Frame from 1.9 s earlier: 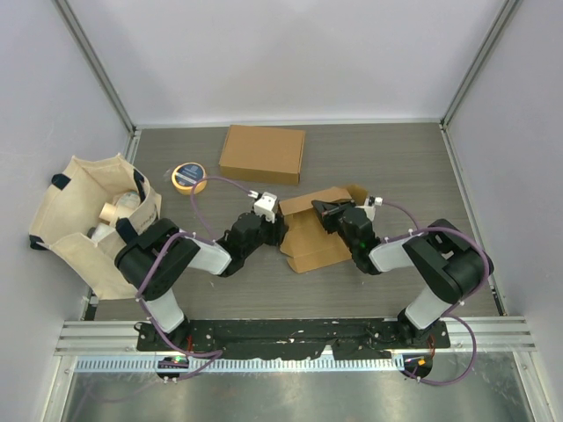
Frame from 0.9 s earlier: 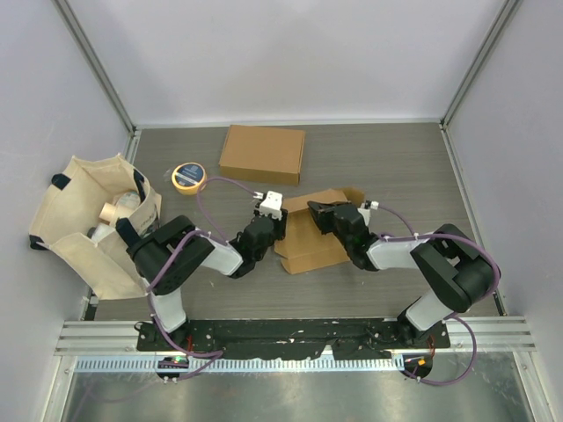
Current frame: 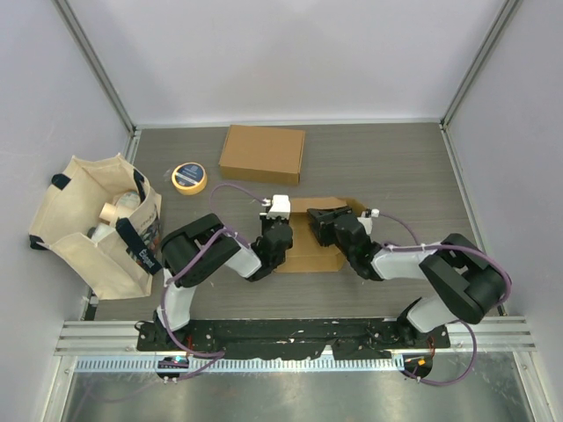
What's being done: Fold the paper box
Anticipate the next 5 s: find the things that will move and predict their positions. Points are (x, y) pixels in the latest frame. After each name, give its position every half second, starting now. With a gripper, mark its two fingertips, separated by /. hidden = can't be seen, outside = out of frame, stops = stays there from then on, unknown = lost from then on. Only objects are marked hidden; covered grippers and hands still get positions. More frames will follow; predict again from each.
foldable brown paper box: (310, 234) (301, 243) stops
robot's left gripper: (274, 210)/(275, 210) (265, 216)/(266, 216) stops
robot's right gripper: (310, 209)/(312, 222) (327, 211)/(349, 214) (316, 220)/(334, 220) (301, 215)/(316, 219) (306, 213)/(315, 221) (339, 234)/(343, 235) (344, 232)/(345, 232) (327, 228)/(327, 228) (321, 231)/(321, 231) (341, 216)/(360, 216) (346, 226)/(359, 224)

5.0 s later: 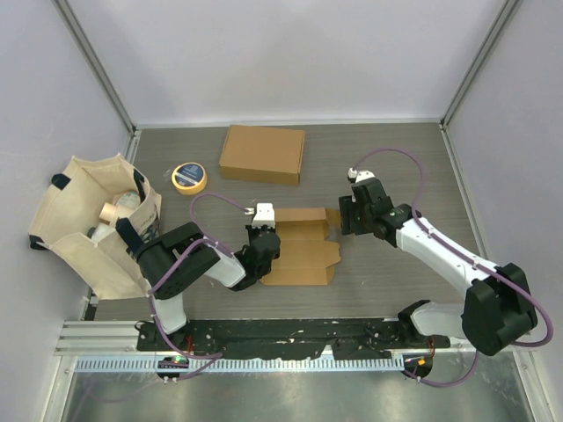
foldable brown paper box: (300, 245) (300, 245) (297, 246) (294, 246) (293, 246) (293, 245) (294, 244) (284, 223) (280, 210) (287, 211) (299, 210)
robot's left gripper: (265, 220)/(266, 220) (264, 221)/(266, 221) (259, 225)/(276, 226) (260, 230)/(275, 234) (328, 256)/(329, 257) (331, 256)/(332, 256) (331, 256)/(331, 256) (315, 243)/(331, 253) (302, 238)/(319, 248) (262, 223)/(276, 225) (290, 236)/(294, 237)
robot's right gripper: (344, 226)/(361, 224) (338, 229)/(338, 229) (338, 228)/(338, 228) (337, 228)/(338, 228) (334, 231)/(345, 230) (337, 231)/(340, 230) (334, 235)/(336, 236) (331, 234)/(332, 235) (330, 234)/(332, 234) (337, 233)/(338, 233) (330, 232)/(331, 232)

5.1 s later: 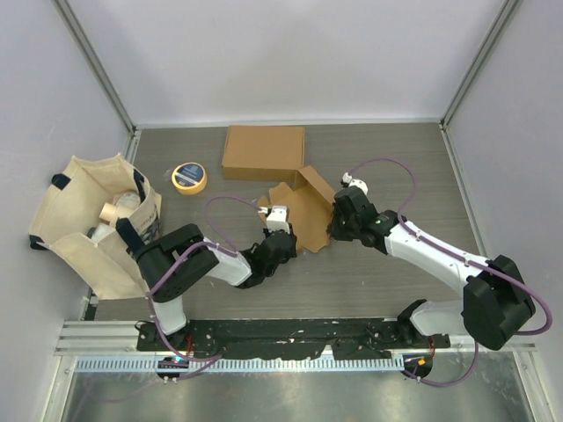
foldable brown paper box: (301, 210) (300, 215) (300, 215) (303, 215) (303, 218) (303, 216) (300, 217) (297, 219) (294, 216) (302, 230) (303, 233)
robot's left gripper: (292, 237)/(296, 237) (302, 243)/(306, 244) (303, 244)/(306, 244) (303, 244)/(306, 244) (311, 247)/(317, 249) (325, 245)/(326, 245) (325, 245)/(326, 245) (323, 245)/(324, 245) (319, 246)/(320, 246) (279, 219)/(294, 221) (244, 227)/(269, 228)
robot's right gripper: (329, 232)/(330, 232) (327, 229)/(329, 230) (320, 232)/(336, 232) (372, 208)/(394, 218) (365, 221)/(385, 225) (345, 225)/(363, 225) (329, 220)/(346, 217) (325, 218)/(335, 216) (327, 212)/(335, 211) (327, 209)/(329, 208) (322, 210)/(324, 210)

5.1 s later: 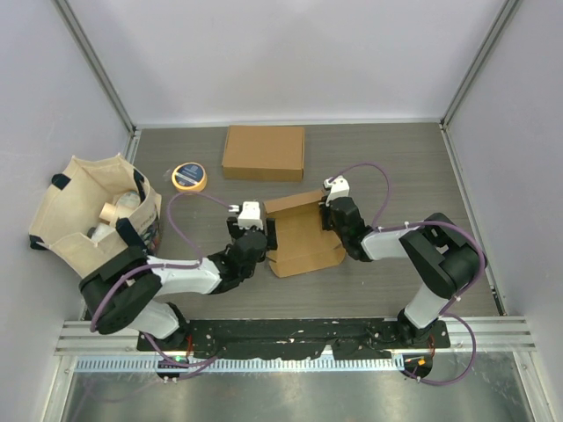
foldable brown paper box: (303, 233) (302, 234) (300, 236) (301, 244) (302, 247) (301, 249) (300, 251) (298, 251) (298, 250) (299, 242) (295, 232)
robot's left gripper: (248, 225)/(272, 226) (261, 215)/(266, 215) (261, 215)/(264, 215) (266, 218)/(268, 218) (268, 219)/(270, 219) (268, 221)/(269, 221) (266, 223)/(270, 223) (256, 226)/(279, 227) (291, 262)/(312, 286) (300, 265)/(303, 295) (314, 255)/(314, 256)
robot's right gripper: (322, 210)/(323, 210) (319, 212)/(321, 211) (318, 210)/(320, 210) (323, 226)/(344, 224) (331, 205)/(347, 213) (323, 221)/(331, 225) (325, 220)/(336, 224) (340, 250)/(356, 256) (330, 283)/(331, 284) (326, 279)/(326, 279) (352, 202)/(367, 213)

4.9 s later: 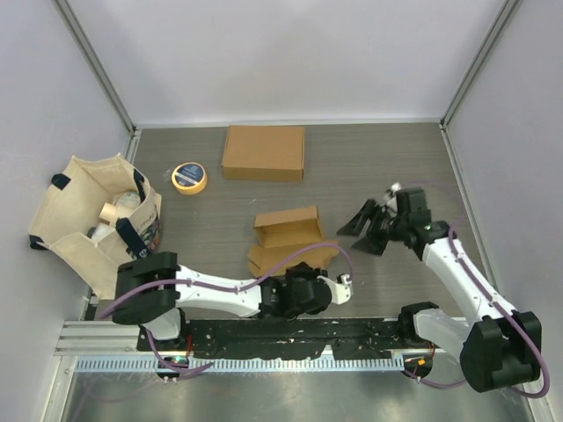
foldable brown paper box: (291, 244) (307, 194) (263, 233) (257, 240) (264, 238) (270, 234) (285, 229) (291, 256) (291, 257) (290, 252) (287, 244)
robot's left gripper: (305, 264)/(305, 265) (294, 183)/(295, 183) (264, 192)/(264, 192) (252, 201)/(252, 201) (247, 207)/(247, 207) (236, 221)/(247, 201) (235, 212)/(257, 207) (246, 216)/(266, 231) (240, 215)/(254, 226) (253, 220)/(253, 220) (251, 220)/(251, 220)
robot's right gripper: (338, 233)/(352, 246) (371, 196)/(392, 202) (318, 230)/(336, 215) (272, 237)/(290, 222) (281, 220)/(300, 209) (277, 217)/(278, 216) (300, 219)/(301, 218) (309, 236)/(310, 235) (310, 237)/(311, 237) (311, 234)/(311, 233) (317, 235)/(335, 225)

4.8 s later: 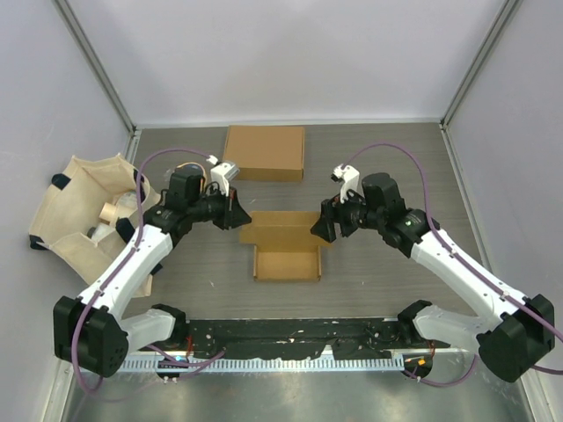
foldable brown paper box: (286, 244) (288, 244) (290, 243) (289, 231) (289, 233) (290, 234) (291, 234) (293, 232) (292, 225) (293, 221) (296, 225)
robot's left gripper: (251, 219)/(251, 219) (252, 221)/(252, 221) (252, 221)/(253, 222) (217, 214)/(236, 218) (235, 216)/(253, 222) (256, 212)/(259, 214) (259, 213)/(260, 214) (259, 216)/(260, 216) (259, 198)/(259, 198) (259, 203)/(260, 203) (263, 207)/(263, 207)
robot's right gripper: (312, 230)/(328, 219) (323, 234)/(340, 227) (324, 223)/(328, 222) (327, 222)/(327, 222) (326, 223)/(327, 223) (326, 224)/(326, 223) (328, 221)/(328, 221) (326, 220)/(327, 220) (326, 202)/(327, 202) (325, 207)/(326, 207) (328, 208)/(329, 208)

